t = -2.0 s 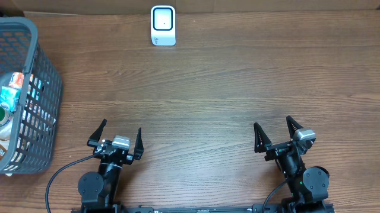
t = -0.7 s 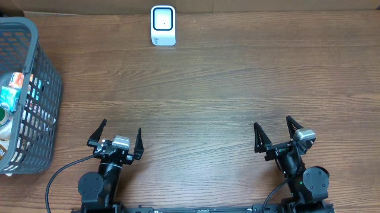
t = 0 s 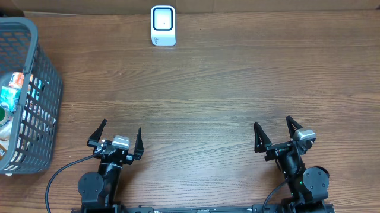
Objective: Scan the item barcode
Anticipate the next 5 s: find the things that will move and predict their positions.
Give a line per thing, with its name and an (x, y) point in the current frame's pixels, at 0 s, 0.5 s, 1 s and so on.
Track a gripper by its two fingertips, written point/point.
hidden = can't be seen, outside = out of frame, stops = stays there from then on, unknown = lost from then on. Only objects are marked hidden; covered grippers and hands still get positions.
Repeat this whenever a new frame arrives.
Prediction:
robot's left gripper: (106, 120)/(139, 128) (105, 120)/(138, 127) (99, 108)/(134, 116) (106, 84)/(138, 89) (13, 52)/(50, 37) outside outside outside outside outside outside/(0, 106)

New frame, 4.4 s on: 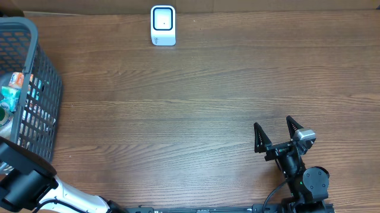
green-lidded jar: (2, 116) (2, 116) (2, 116) (2, 116) hidden hidden hidden (168, 74) (180, 87) stops
robot's left gripper: outside outside outside/(2, 104) outside/(6, 107) outside/(3, 108) outside (37, 41)/(54, 34) (142, 56)/(160, 56) (172, 80)/(187, 83) (168, 85)/(191, 91) (134, 37)/(169, 40)

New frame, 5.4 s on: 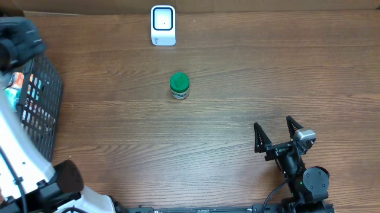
beige and brown snack pouch: (4, 140) (4, 140) (4, 140) (4, 140) (4, 140) (4, 140) (3, 137) (3, 125) (1, 77) (28, 50) (95, 69)
robot's left gripper: (6, 65)/(40, 42) outside outside/(11, 106) (3, 123)/(31, 108) (6, 128)/(36, 120) (13, 129)/(40, 125) (25, 127)/(36, 125) (27, 121)/(38, 119) outside/(3, 60) (13, 24)/(26, 18) (120, 48)/(130, 46)

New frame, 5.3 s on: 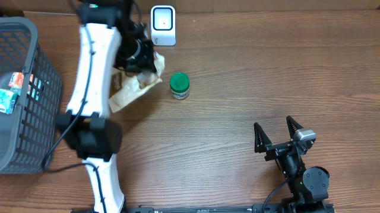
beige and brown snack pouch: (134, 82) (142, 104) (142, 115) stops
teal tissue pack: (7, 101) (7, 101) (7, 101) (7, 101) (7, 101) (7, 101) hidden hidden hidden (134, 60) (202, 101)
robot's left gripper: (148, 72)/(156, 71) (146, 93)/(173, 90) (144, 79)/(172, 76) outside/(41, 39) outside outside/(6, 82) outside/(20, 100) (7, 107)/(8, 107) outside (114, 62)/(115, 62) (212, 98)/(213, 98)

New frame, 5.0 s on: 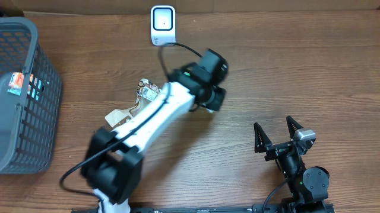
robot's left gripper: (214, 100)/(215, 100) (206, 99)/(207, 99) (188, 96)/(208, 100) (103, 29)/(140, 27) outside/(11, 37) outside outside/(16, 69) (6, 87)/(29, 73) (23, 89)/(32, 83) (28, 88)/(28, 88) outside

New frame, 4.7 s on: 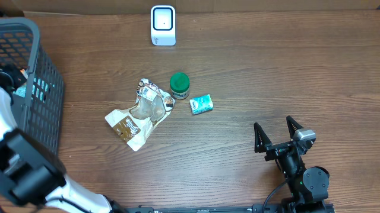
orange tissue pack: (19, 78) (19, 78) (18, 79) (18, 79) hidden hidden hidden hidden hidden (182, 120) (188, 130)
robot's left gripper: (14, 79)/(14, 79) (2, 57)/(2, 57) (0, 79)/(20, 65) (8, 77)/(29, 70) (18, 78)/(28, 75) (20, 78)/(20, 78) outside (109, 70)/(109, 70) (177, 106)/(177, 106) (188, 114)/(190, 115) (186, 109)/(196, 112)

